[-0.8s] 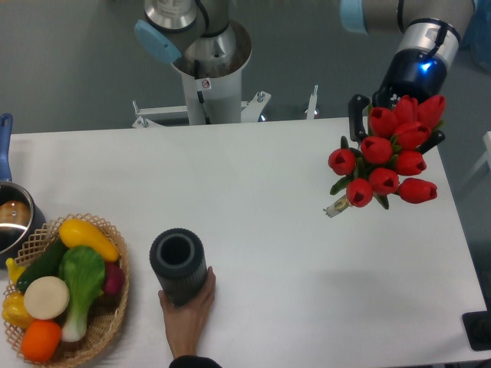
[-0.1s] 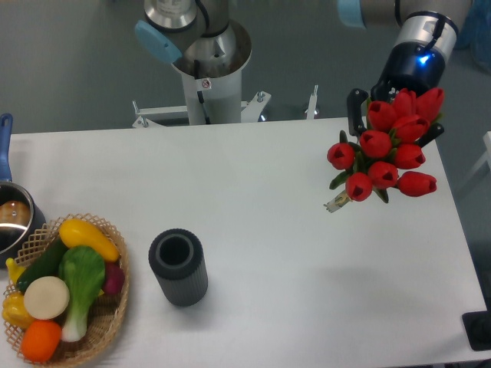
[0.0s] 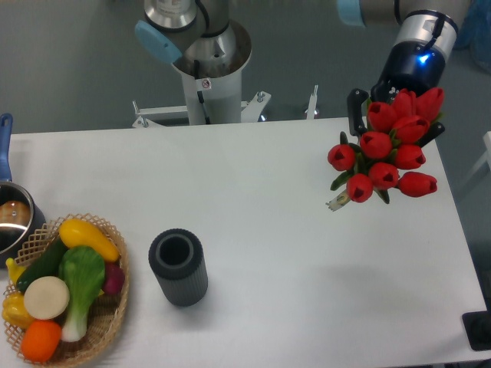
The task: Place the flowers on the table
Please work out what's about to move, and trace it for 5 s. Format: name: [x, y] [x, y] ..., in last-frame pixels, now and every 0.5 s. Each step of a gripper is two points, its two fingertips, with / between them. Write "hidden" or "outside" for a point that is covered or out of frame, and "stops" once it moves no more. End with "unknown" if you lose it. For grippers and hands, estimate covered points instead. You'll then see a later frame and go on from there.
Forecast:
red tulip bouquet: [387, 149] [372, 175] [355, 203] [325, 236] [301, 240] [277, 244] [267, 249] [268, 252] [274, 252] [282, 251] [282, 251]
gripper: [377, 178]/[358, 170] [382, 181]/[362, 176] [365, 200]/[348, 198] [345, 225]/[330, 222] [316, 229]/[303, 225] [293, 236]/[281, 231] [273, 242]/[261, 236] [274, 246]/[263, 241] [290, 245]/[279, 240] [313, 254]/[277, 238] [349, 250]/[302, 239]

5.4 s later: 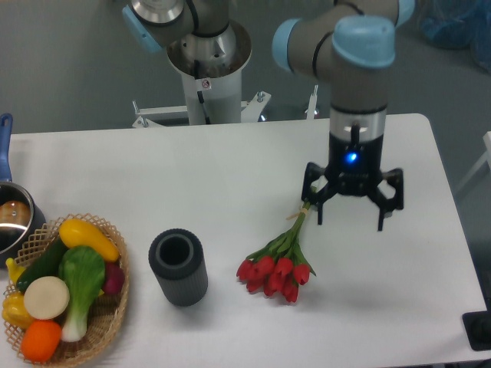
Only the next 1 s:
gripper: [376, 228]/[321, 223] [401, 191]/[344, 187] [418, 146]/[363, 144]

